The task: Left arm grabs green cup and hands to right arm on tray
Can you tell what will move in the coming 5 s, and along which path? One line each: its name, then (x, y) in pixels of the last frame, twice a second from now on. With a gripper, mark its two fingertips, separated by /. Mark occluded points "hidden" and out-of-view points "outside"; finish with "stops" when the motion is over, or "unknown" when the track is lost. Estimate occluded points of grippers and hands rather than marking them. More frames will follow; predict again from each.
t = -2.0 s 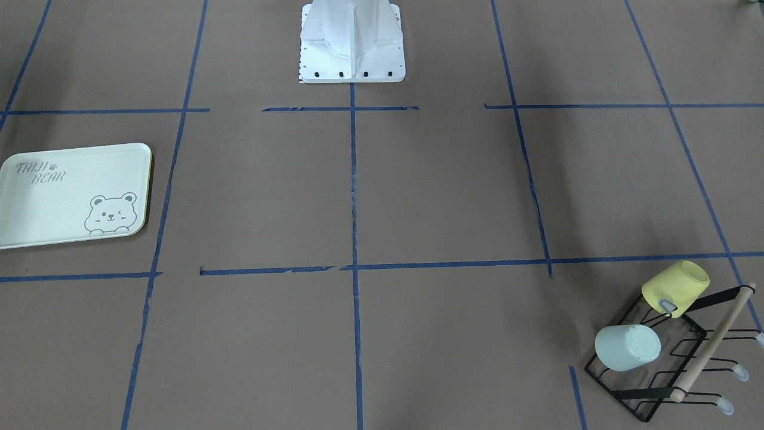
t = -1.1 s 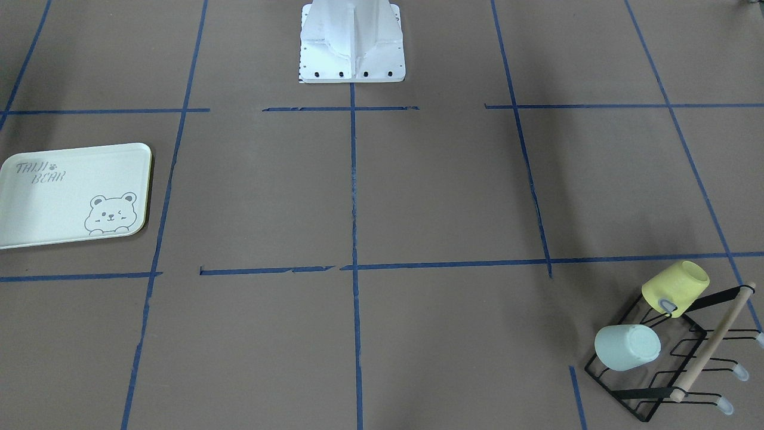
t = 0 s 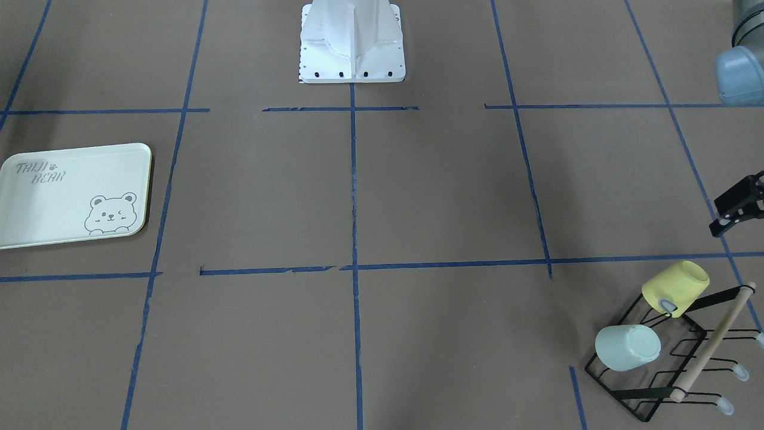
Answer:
pale green cup: (628, 346) (628, 346) (628, 346) (628, 346) (628, 346) (639, 342) (656, 333) (665, 299) (620, 270) (549, 233) (462, 171)
robot's left gripper: outside/(717, 232) (721, 309)/(660, 304) (676, 337)/(620, 334) (665, 346)/(610, 344) (664, 350)/(611, 348) (657, 353)/(619, 352) (689, 335)/(648, 334) (708, 292)/(665, 293) (650, 265)/(621, 267) (569, 231)/(552, 230) (478, 175)/(468, 169)
robot's right gripper: outside outside outside outside outside outside outside outside outside (62, 164)/(25, 183) (187, 132)/(165, 160)

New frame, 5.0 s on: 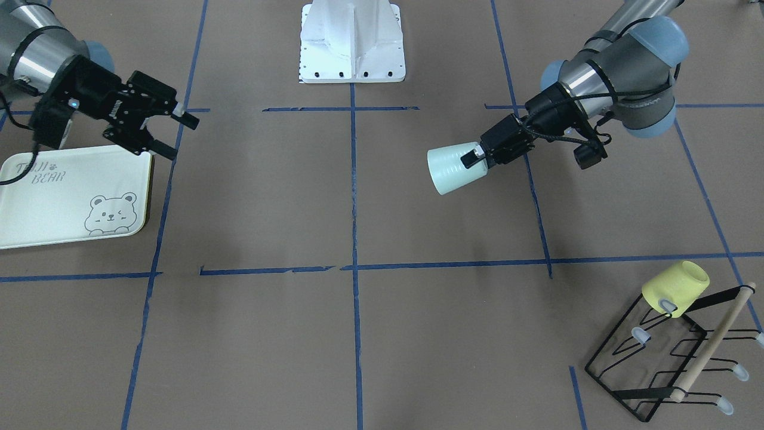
pale green cup: (457, 167) (419, 122) (391, 90) (383, 82) (375, 74) (373, 75) (372, 77) (372, 79) (372, 80) (370, 88) (364, 106)
robot's left gripper: (474, 172)/(464, 166) (426, 133)/(419, 122) (395, 89)/(395, 74) (386, 78)/(386, 63) (382, 87)/(382, 72) (382, 89)/(381, 75) (380, 90)/(380, 76) (380, 90)/(380, 76) (380, 90)/(380, 76) (386, 98)/(384, 81) (402, 129)/(400, 113)
robot's right gripper: (193, 129)/(173, 157) (273, 59)/(268, 100) (310, 26)/(312, 70) (336, 37)/(336, 77) (348, 42)/(347, 81) (359, 47)/(355, 85) (369, 48)/(363, 83) (374, 58)/(368, 82) (375, 66)/(371, 81) (376, 69)/(376, 71) (376, 68)/(375, 70)

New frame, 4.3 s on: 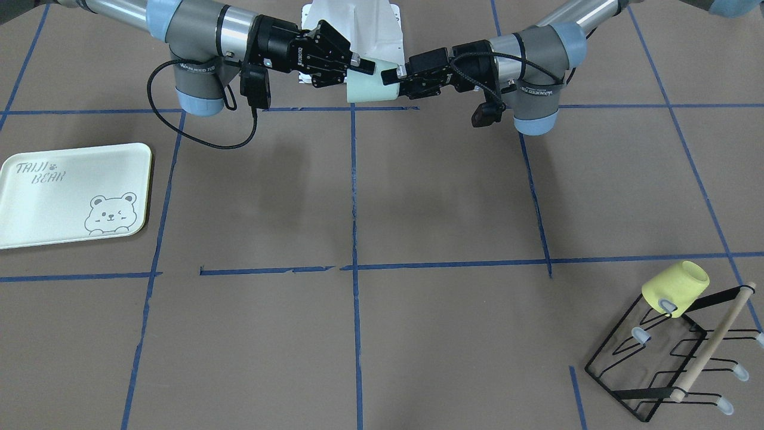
pale green cup: (372, 81) (366, 100) (360, 119) (341, 136) (269, 146) (196, 156) (125, 165) (56, 167) (57, 175) (59, 182) (60, 188)
robot's left gripper: (382, 92)/(381, 79) (395, 114)/(394, 97) (418, 171)/(410, 163) (491, 227)/(466, 231) (602, 233)/(565, 234) (733, 205)/(684, 199) outside outside stops
robot's right gripper: (376, 69)/(375, 73) (376, 67)/(376, 69) (373, 85)/(373, 87) (360, 134)/(359, 135) (285, 147)/(283, 147) (201, 156)/(199, 156) (118, 161)/(116, 162) (80, 163)/(78, 163) (81, 184)/(79, 185) (87, 185)/(69, 186) (70, 159)/(19, 165)

